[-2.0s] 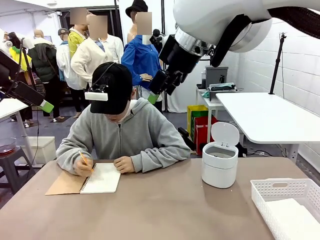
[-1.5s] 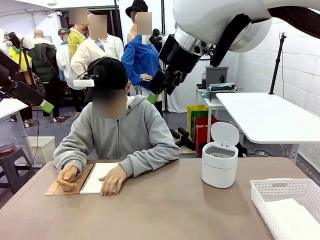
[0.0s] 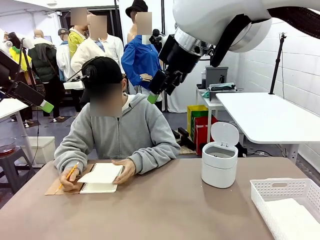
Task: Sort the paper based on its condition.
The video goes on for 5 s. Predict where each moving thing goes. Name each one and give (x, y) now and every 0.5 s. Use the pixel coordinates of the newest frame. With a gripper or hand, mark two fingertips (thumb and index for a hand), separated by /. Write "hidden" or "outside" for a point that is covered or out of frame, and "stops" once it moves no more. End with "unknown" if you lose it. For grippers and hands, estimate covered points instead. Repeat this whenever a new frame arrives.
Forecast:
white notebook paper sheet: (102, 173) (101, 174) (101, 175) (101, 175) (101, 168) (101, 163) (104, 167) (108, 174) (111, 182) (112, 176) (112, 166)
orange pencil: (66, 178) (70, 176) (74, 173) (76, 171) (71, 174) (67, 176) (67, 179) (68, 180) (69, 179) (70, 177) (71, 174)
hand on the left: (71, 180)/(79, 187) (76, 178)/(82, 184) (81, 176)/(85, 181) (84, 175)/(86, 179) (79, 175)/(84, 178) (75, 176)/(81, 179) (75, 178)/(76, 189) (75, 179)/(75, 193) (75, 178)/(77, 192) (75, 177)/(80, 188) (75, 176)/(83, 183)
hand on the right: (112, 161)/(114, 182) (112, 165)/(113, 182) (112, 169)/(113, 182) (110, 170)/(112, 180) (101, 160)/(107, 170) (94, 153)/(104, 162) (100, 156)/(107, 161) (111, 160)/(117, 164) (127, 165)/(131, 170) (133, 165)/(132, 170) (136, 162)/(130, 169)

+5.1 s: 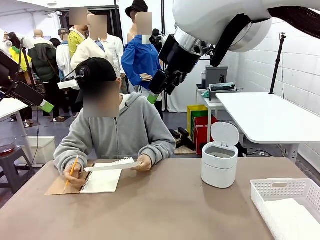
white notebook paper sheet: (113, 164) (113, 164) (134, 161) (154, 154) (158, 153) (156, 154) stops
orange pencil: (71, 173) (74, 171) (74, 168) (75, 166) (80, 164) (89, 165) (97, 167) stops
hand on the left: (75, 175)/(84, 182) (81, 171)/(87, 176) (81, 169)/(87, 173) (80, 167)/(87, 171) (83, 165)/(91, 170) (92, 167)/(96, 172) (99, 170)/(101, 174) stops
hand on the right: (137, 162)/(130, 169) (138, 160)/(130, 168) (150, 158)/(142, 165) (163, 154)/(155, 160) stops
robot's right gripper: (167, 94)/(150, 101) (167, 94)/(150, 101) (167, 94)/(150, 101) (167, 94)/(150, 101) (167, 94)/(150, 101) (167, 94)/(150, 101) (182, 105)/(161, 106) (198, 125)/(175, 119) (194, 144)/(172, 131) (193, 146)/(172, 133) (188, 155)/(169, 140)

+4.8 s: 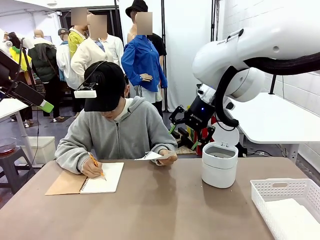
white notebook paper sheet: (155, 155) (155, 155) (155, 155) (155, 156) (155, 157) (157, 159) (170, 159) (197, 152) (235, 139) (282, 152) (296, 178)
robot's right gripper: (191, 148)/(171, 134) (183, 163)/(165, 147) (176, 167)/(161, 150) (169, 165)/(162, 156) (165, 161)/(165, 161) (163, 161)/(163, 161) (167, 156)/(167, 156) (196, 145)/(196, 144) (233, 133)/(233, 133) (278, 148)/(278, 148) (295, 171)/(295, 171)

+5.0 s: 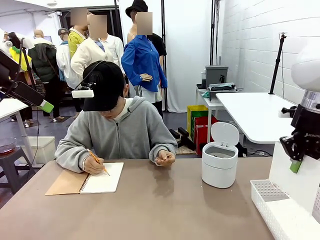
white notebook paper sheet: (296, 178) (296, 177) (294, 190) (294, 202) (287, 206) (292, 211) (294, 216) (294, 219) stops
white notebook paper sheet: (102, 178) (102, 178) (102, 178) (102, 178) (102, 178) (102, 177) (102, 176) (102, 175) (102, 173) (103, 171) (103, 168)
orange pencil: (99, 163) (98, 163) (99, 163) (91, 166) (66, 171) (65, 174) (68, 175) stops
hand on the left: (102, 164)/(104, 168) (102, 164)/(104, 168) (102, 164)/(104, 168) (94, 166)/(95, 171) (68, 171)/(64, 176) (67, 173)/(65, 180) (68, 174)/(67, 181) (70, 175)/(70, 182) stops
hand on the right: (165, 158)/(157, 160) (165, 158)/(157, 160) (164, 158)/(157, 161) (153, 161)/(147, 164) (108, 174)/(109, 181) (103, 182)/(102, 192) (104, 181)/(103, 188) (104, 180)/(106, 184) (107, 177)/(108, 180) (111, 172)/(109, 177) (114, 168)/(111, 173)
robot's right gripper: (295, 171)/(295, 171) (295, 168)/(295, 168) (295, 184)/(295, 184) (294, 200)/(294, 200) (287, 204)/(286, 204) (310, 207)/(292, 205) outside/(297, 196) outside/(293, 180) outside/(292, 180) (273, 175)/(251, 181) (219, 144)/(202, 152)

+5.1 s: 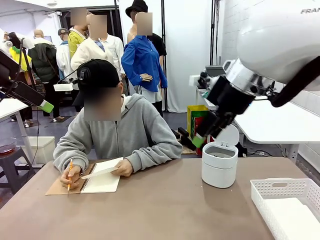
white notebook paper sheet: (103, 168) (104, 167) (106, 165) (108, 163) (103, 163) (97, 161) (101, 179) (147, 149) (155, 143) (152, 146) (151, 148)
orange pencil: (70, 176) (70, 176) (70, 176) (72, 175) (78, 168) (79, 164) (71, 162) (70, 163) (70, 164) (77, 165) (86, 165)
hand on the left: (70, 175)/(71, 183) (70, 175)/(71, 183) (71, 175)/(72, 182) (73, 173)/(75, 180) (81, 167)/(84, 172) (84, 163)/(85, 167) (76, 161)/(73, 165) (74, 160)/(72, 165) (73, 160)/(73, 166) (79, 163)/(82, 169) (89, 167)/(93, 172)
hand on the right: (115, 167)/(111, 173) (117, 166)/(111, 172) (119, 166)/(113, 171) (119, 165)/(115, 170) (115, 161)/(113, 166) (111, 160)/(112, 165) (119, 170)/(124, 171) (144, 154)/(143, 157) (148, 151)/(147, 155) stops
robot's right gripper: (212, 138)/(196, 145) (195, 115)/(177, 119) (188, 103)/(169, 105) (187, 101)/(168, 104) (187, 101)/(168, 103) (187, 101)/(168, 103) (187, 101)/(168, 103) (187, 101)/(168, 103) (187, 101)/(168, 103) (187, 101)/(168, 103) (189, 104)/(170, 105)

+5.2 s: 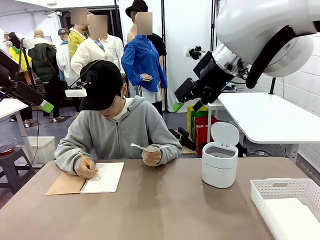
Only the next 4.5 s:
robot's right gripper: (194, 111)/(174, 110) (194, 130)/(174, 120) (183, 137)/(165, 122) (181, 142)/(164, 126) (172, 157)/(158, 138) (162, 160)/(150, 141) (154, 155)/(150, 147) (152, 153)/(151, 152) (150, 153)/(150, 153) (146, 137)/(146, 137)

